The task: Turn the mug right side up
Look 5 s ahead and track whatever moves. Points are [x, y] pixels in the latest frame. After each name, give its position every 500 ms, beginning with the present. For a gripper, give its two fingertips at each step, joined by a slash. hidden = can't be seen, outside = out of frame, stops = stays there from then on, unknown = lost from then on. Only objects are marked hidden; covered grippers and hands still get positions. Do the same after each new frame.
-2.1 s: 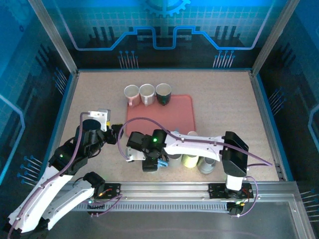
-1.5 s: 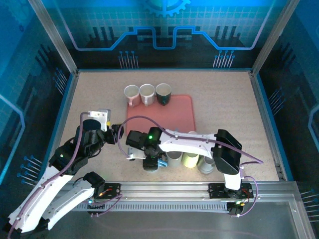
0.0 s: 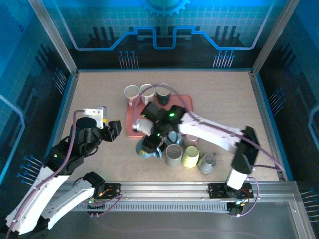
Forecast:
blue mug with flower print: [147, 148] [156, 115] [160, 103] [161, 102] [163, 101] [171, 98] [184, 94] hidden hidden hidden hidden
robot's left gripper: [107, 120]/[119, 121] [128, 120]/[139, 121] [147, 120]/[153, 119] [154, 114]/[155, 112] [156, 115]/[156, 115] [162, 108]/[164, 108] [180, 100]/[182, 101] [181, 103]/[184, 104] [177, 103]/[180, 103] [173, 102]/[182, 103] [175, 95]/[184, 96]
robot's right gripper: [145, 150]/[149, 139] [156, 113]/[165, 111] [165, 100]/[169, 101] [166, 101]/[166, 101] [167, 103]/[168, 102] [188, 101]/[202, 99] [203, 112]/[221, 112] [205, 116]/[222, 115] [204, 117]/[221, 117] [204, 116]/[221, 115] [201, 120]/[217, 115]

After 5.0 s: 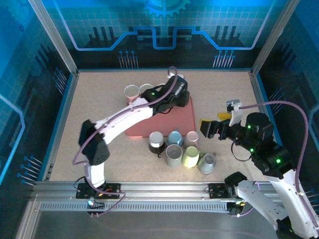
plain light blue mug: [174, 139] [174, 139] [174, 139] [174, 139] [174, 139] [174, 139] [174, 140] [173, 138] [170, 124] [162, 111] [160, 108]
robot's left gripper: [175, 95]/[185, 96] [139, 110]/[150, 111] [122, 129]/[133, 131] [122, 130]/[133, 133] [122, 130]/[134, 132] [122, 130]/[134, 133] [122, 130]/[133, 133] [122, 130]/[133, 133] [119, 128]/[131, 130] [129, 132]/[140, 133] [142, 130]/[146, 127]
robot's right gripper: [201, 120]/[217, 115] [188, 133]/[204, 127] [187, 139]/[206, 135] [175, 134]/[192, 129] [169, 131]/[185, 138] [168, 129]/[182, 139] [169, 134]/[182, 143] [169, 136]/[180, 142] [169, 119]/[182, 125] [159, 111]/[170, 111] [161, 110]/[167, 106]

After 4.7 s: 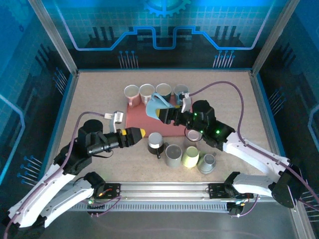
plain light blue mug: [159, 108] [161, 108] [163, 109] [163, 116] [165, 122] [152, 120] [138, 118] [129, 115] [136, 109] stops
robot's left gripper: [137, 133]/[145, 131] [144, 127]/[147, 123] [149, 127]/[149, 118] [154, 126]/[153, 118] [155, 130]/[155, 128] [152, 129]/[153, 128] [132, 123]/[134, 122] [125, 122]/[127, 122] [133, 117]/[135, 118] [134, 115]/[136, 116] [127, 113]/[134, 115]
robot's right gripper: [159, 110]/[168, 108] [162, 115]/[168, 106] [163, 117]/[171, 102] [163, 124]/[168, 110] [165, 131]/[169, 117] [164, 137]/[169, 115] [173, 122]/[185, 102] [178, 116]/[194, 104] [181, 119]/[198, 110] [181, 122]/[198, 113] [179, 123]/[195, 114]

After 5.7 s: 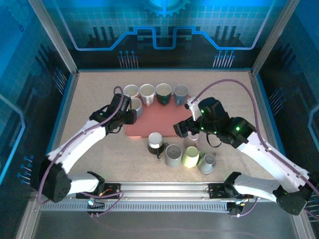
pale pink mug: [191, 140] [191, 140] [191, 140] [191, 140] [191, 140] [195, 136] [199, 123] [188, 106] [176, 108] [164, 110] [157, 111]
robot's left gripper: [124, 115]/[133, 115] [125, 130]/[135, 130] [126, 138]/[136, 139] [127, 140]/[136, 141] [127, 140]/[137, 141] [128, 140]/[137, 141] [128, 140]/[137, 141] [135, 133]/[144, 131] [143, 131]/[148, 128] [150, 124]/[151, 121] [153, 123]/[153, 123]
robot's right gripper: [176, 125]/[193, 115] [178, 126]/[196, 119] [179, 140]/[196, 131] [183, 138]/[199, 129] [182, 138]/[199, 131] [188, 139]/[202, 136] [198, 118]/[209, 121] [186, 100]/[193, 104] [169, 101]/[174, 105] [162, 101]/[165, 105] [158, 108]/[160, 111]

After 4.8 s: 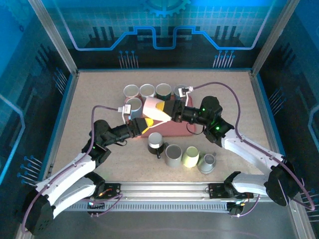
pale pink mug: [157, 111] [157, 113] [155, 114] [153, 113] [150, 108] stops
robot's left gripper: [152, 122]/[152, 121] [152, 124]/[152, 124] [151, 125]/[151, 125] [144, 120]/[145, 120] [145, 116]/[147, 117] [147, 117]/[149, 117] [147, 117]/[148, 118] [142, 112]/[147, 114] [141, 107]/[148, 109] [132, 115]/[139, 116] [129, 128]/[136, 130]
robot's right gripper: [158, 106]/[160, 109] [157, 108]/[159, 112] [155, 112]/[159, 117] [169, 110]/[179, 112] [174, 115]/[185, 114] [178, 119]/[189, 116] [180, 122]/[191, 119] [180, 123]/[191, 121] [181, 127]/[194, 123] [182, 152]/[192, 135] [195, 162]/[189, 142]

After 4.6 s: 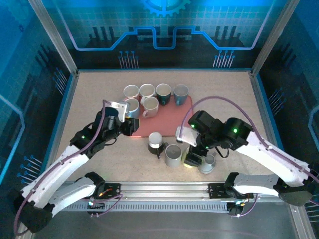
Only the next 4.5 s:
yellow-green mug: [190, 157] [190, 157] [190, 156] [190, 155] [188, 139] [183, 121] [175, 110] [172, 107] [168, 109] [165, 111]
robot's left gripper: [131, 118]/[138, 120] [129, 129]/[136, 131] [129, 130]/[136, 132] [129, 130]/[136, 132] [129, 130]/[136, 132] [129, 129]/[136, 132] [142, 128]/[150, 129] [152, 126]/[156, 125] [158, 122]/[159, 121] [158, 122]/[158, 122]
robot's right gripper: [187, 158]/[191, 138] [194, 161]/[188, 142] [191, 162]/[185, 144] [192, 159]/[189, 148] [192, 152]/[189, 140] [184, 127]/[189, 113] [171, 112]/[180, 108] [174, 105]/[178, 105] [171, 107]/[172, 106] [167, 109]/[167, 109]

